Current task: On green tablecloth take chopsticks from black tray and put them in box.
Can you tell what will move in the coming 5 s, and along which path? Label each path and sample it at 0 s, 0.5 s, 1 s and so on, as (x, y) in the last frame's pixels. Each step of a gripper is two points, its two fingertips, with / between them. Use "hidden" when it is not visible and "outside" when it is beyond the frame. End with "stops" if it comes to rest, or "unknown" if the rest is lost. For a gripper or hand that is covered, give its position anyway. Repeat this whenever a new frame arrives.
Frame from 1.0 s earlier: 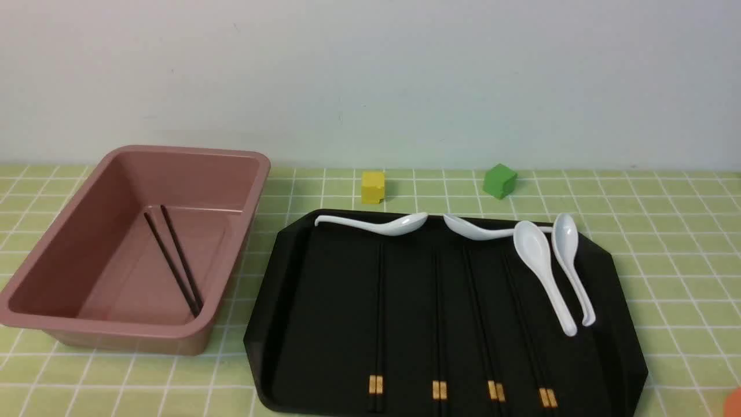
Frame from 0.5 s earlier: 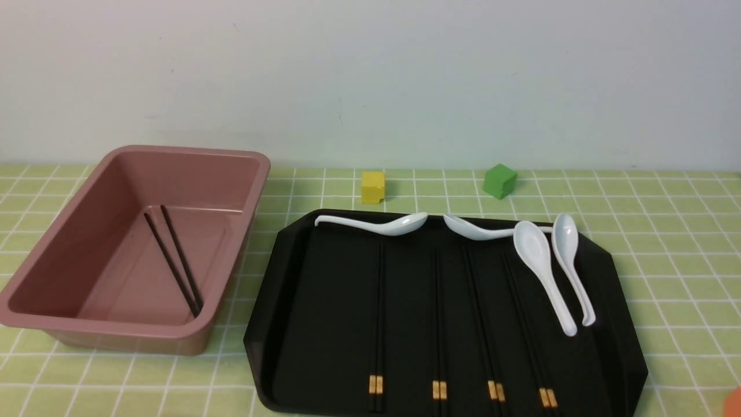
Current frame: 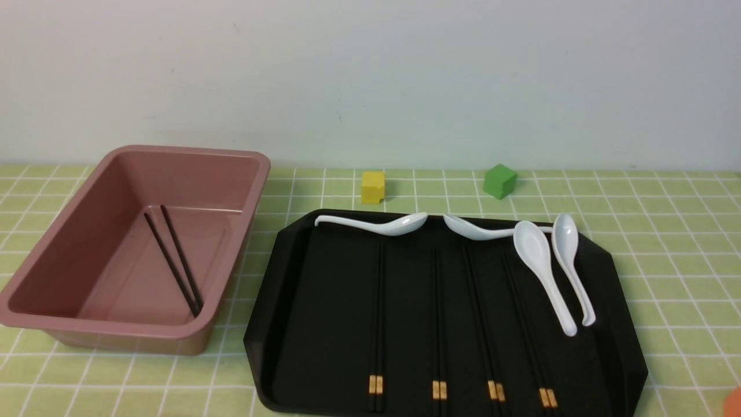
black chopstick with gold band: (376, 324) (376, 324) (376, 324) (376, 324) (376, 324) (376, 324) (376, 324) (379, 326) (312, 302) (199, 260) (137, 250)
black chopstick with gold band: (382, 324) (382, 324) (382, 324) (382, 324) (382, 324) (382, 324) (382, 324) (385, 326) (318, 301) (205, 259) (156, 246)
robot's left gripper: outside outside outside (33, 371)/(33, 370) outside (301, 347)/(328, 345) (353, 343)/(387, 340) (364, 364)/(388, 362) (386, 260)/(401, 258) (132, 217)/(146, 212) (147, 266)/(171, 256)

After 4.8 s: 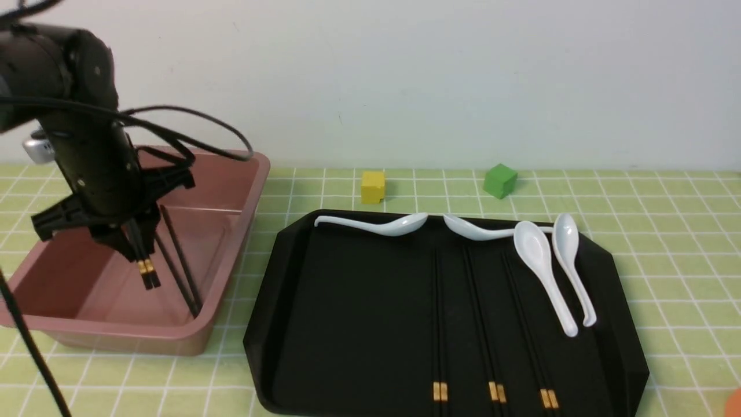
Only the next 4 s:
black chopstick with gold band: (131, 235) (146, 272) stops
black chopstick with gold band: (138, 234) (183, 263) stops
robot's left gripper: (133, 252)/(148, 246) (139, 235)/(153, 231) (75, 203)/(75, 203) (36, 319)/(36, 319) (36, 320)/(36, 320) (33, 386)/(33, 386) outside stops

